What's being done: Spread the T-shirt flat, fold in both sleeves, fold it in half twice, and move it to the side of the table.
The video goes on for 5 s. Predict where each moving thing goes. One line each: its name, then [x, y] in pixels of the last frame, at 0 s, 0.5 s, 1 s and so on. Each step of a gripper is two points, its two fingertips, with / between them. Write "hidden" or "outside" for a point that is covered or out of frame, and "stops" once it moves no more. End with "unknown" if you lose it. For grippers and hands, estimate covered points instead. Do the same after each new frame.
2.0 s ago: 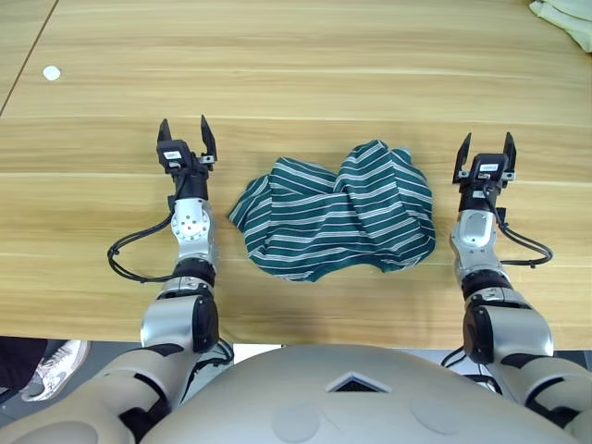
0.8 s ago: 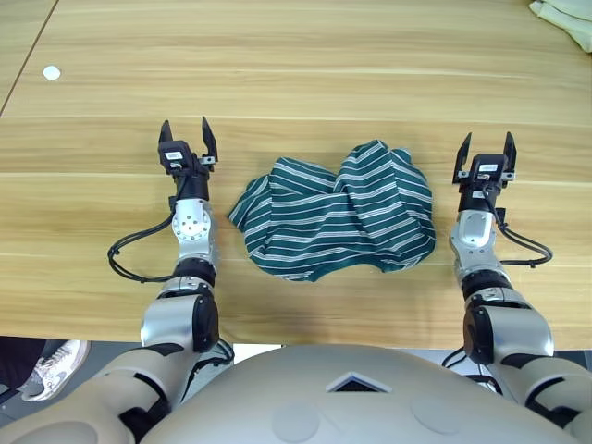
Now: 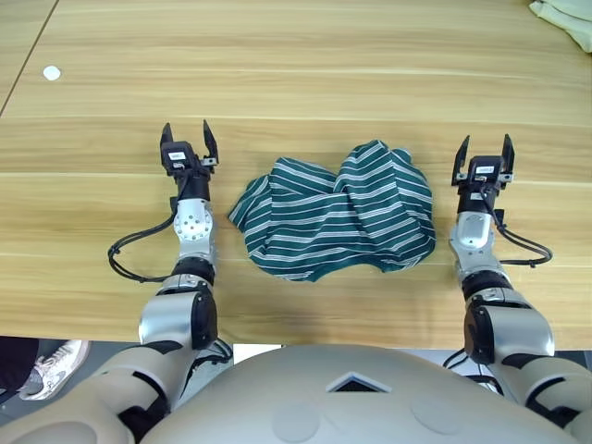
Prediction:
green striped T-shirt: [339, 216] [339, 216] [339, 216] [339, 216] [339, 216] [339, 216] [339, 216] [339, 216] [359, 231] [342, 94] [344, 35]
left gripper: [168, 122]/[204, 119] [201, 140]/[240, 175] [245, 207]/[264, 239] [271, 246]/[277, 277] [269, 245]/[273, 275] [267, 243]/[269, 274] [271, 241]/[271, 267] [267, 250]/[266, 260] [246, 218]/[244, 231] [218, 0]/[226, 0] [209, 13]/[215, 19]
right gripper: [469, 135]/[507, 133] [457, 194]/[500, 172] [426, 246]/[451, 222] [408, 273]/[421, 248] [412, 266]/[420, 238] [415, 258]/[419, 228] [413, 258]/[415, 240] [417, 256]/[417, 248] [480, 237]/[485, 222] [460, 0]/[468, 0] [477, 0]/[485, 0]

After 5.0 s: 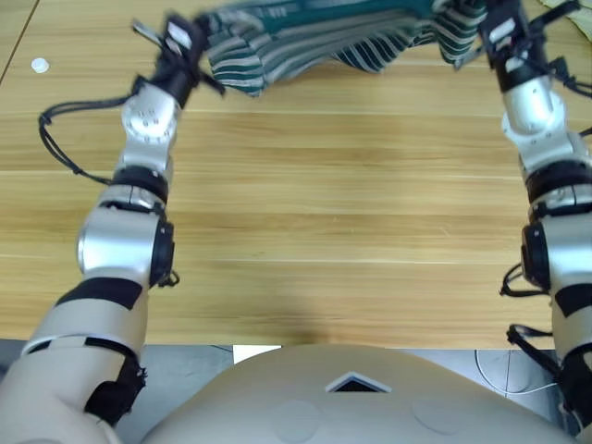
green striped T-shirt: [344, 35] [338, 105] [331, 176] [331, 176] [332, 176] [338, 177] [338, 177] [338, 177] [338, 177] [338, 177] [322, 185]
left gripper: [209, 13]/[215, 19] [232, 131]/[239, 141] [255, 249]/[264, 264] [199, 148]/[214, 162] [229, 161]/[237, 174] [221, 168]/[228, 182] [241, 176]/[247, 190] [235, 181]/[240, 194] [214, 186]/[222, 199] [238, 186]/[240, 200] [214, 199]/[217, 211]
right gripper: [477, 0]/[485, 0] [445, 127]/[452, 121] [413, 253]/[420, 242] [437, 202]/[445, 188] [420, 174]/[428, 164] [447, 164]/[456, 155] [498, 102]/[516, 95] [511, 85]/[532, 78] [498, 96]/[518, 89] [479, 105]/[497, 97] [472, 114]/[488, 106]

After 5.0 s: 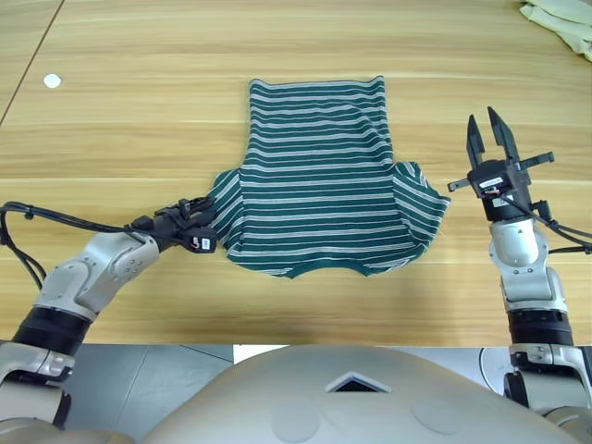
left gripper: [214, 199]/[217, 211] [154, 119]/[165, 135] [180, 198]/[183, 212] [198, 179]/[199, 193] [201, 188]/[202, 194] [201, 179]/[203, 184] [221, 175]/[223, 179] [246, 184]/[248, 188] [265, 192]/[269, 203] [278, 197]/[287, 218] [279, 192]/[291, 215]
right gripper: [472, 114]/[488, 106] [474, 109]/[491, 102] [476, 104]/[494, 96] [487, 115]/[506, 107] [493, 114]/[512, 106] [495, 116]/[512, 108] [486, 121]/[504, 114] [477, 126]/[494, 118] [467, 166]/[479, 158] [455, 230]/[461, 222] [456, 224]/[460, 216]

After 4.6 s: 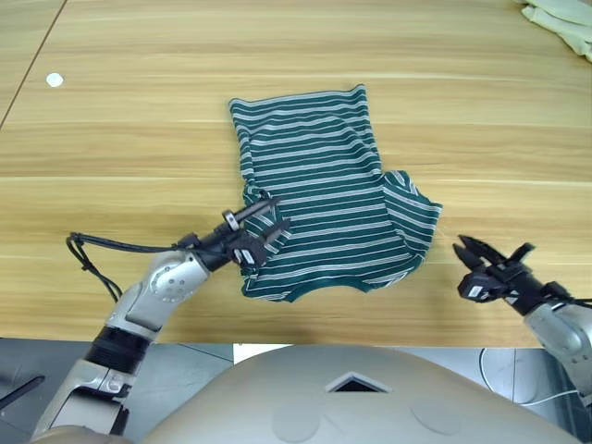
green striped T-shirt: [322, 196] [322, 196] [322, 196] [322, 196] [321, 196] [318, 195] [317, 194] [314, 194] [314, 195] [311, 198] [309, 200]
left gripper: [280, 198]/[290, 221] [279, 191]/[291, 214] [278, 185]/[291, 208] [278, 187]/[292, 209] [282, 187]/[294, 209] [283, 187]/[296, 209] [280, 184]/[294, 207] [284, 186]/[297, 208] [279, 200]/[290, 222] [244, 191]/[258, 211] [229, 207]/[240, 227]
right gripper: [452, 243]/[458, 235] [456, 219]/[461, 211] [454, 203]/[458, 195] [433, 214]/[435, 205] [428, 204]/[430, 197] [406, 208]/[407, 203] [402, 194]/[404, 189] [372, 221]/[375, 213] [390, 246]/[398, 228] [384, 271]/[392, 255] [387, 275]/[394, 259]

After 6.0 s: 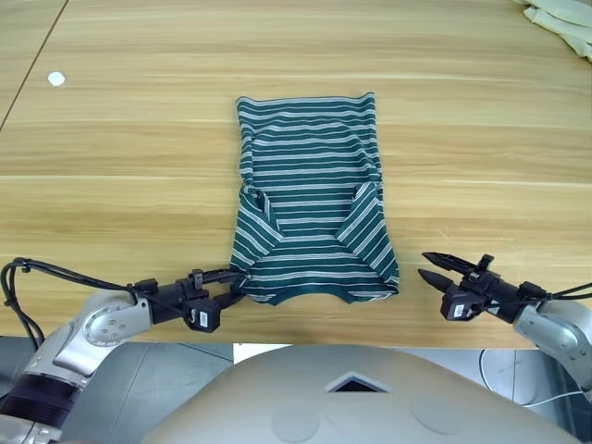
green striped T-shirt: [311, 200] [311, 200] [311, 200] [313, 204] [319, 211] [312, 164] [309, 154] [308, 153] [308, 153] [310, 160] [303, 152]
left gripper: [246, 273]/[246, 292] [246, 276]/[245, 288] [246, 279]/[245, 284] [250, 281]/[249, 286] [250, 266]/[251, 273] [227, 148]/[231, 153] [228, 114]/[233, 118] [209, 101]/[233, 118] [161, 132]/[185, 137] [174, 83]/[202, 94] [194, 85]/[222, 96]
right gripper: [418, 269]/[422, 253] [402, 281]/[404, 264] [388, 290]/[388, 273] [387, 284]/[387, 278] [409, 258]/[410, 252] [393, 125]/[397, 118] [372, 105]/[376, 99] [355, 99]/[377, 77] [274, 187]/[276, 169] [378, 238]/[382, 219] [286, 178]/[287, 163]

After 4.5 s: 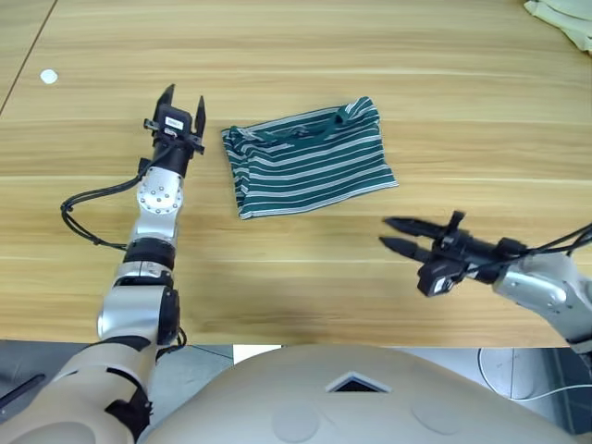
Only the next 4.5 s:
green striped T-shirt: [310, 160] [303, 152] [325, 188] [349, 208] [351, 207] [363, 203] [375, 199] [380, 197] [357, 203] [339, 208]
left gripper: [174, 83]/[202, 94] [194, 85]/[222, 96] [219, 94]/[245, 109] [272, 131]/[289, 155] [306, 179]/[314, 200] [301, 162]/[310, 185] [296, 146]/[306, 170] [295, 138]/[305, 164] [307, 166]/[314, 191] [313, 177]/[320, 202]
right gripper: [378, 238]/[382, 219] [286, 178]/[287, 163] [327, 222]/[326, 210] [357, 208]/[364, 189] [349, 171]/[364, 151] [357, 193]/[371, 173] [366, 215]/[378, 195] [374, 225]/[386, 204] [383, 187]/[398, 165] [391, 156]/[409, 135]

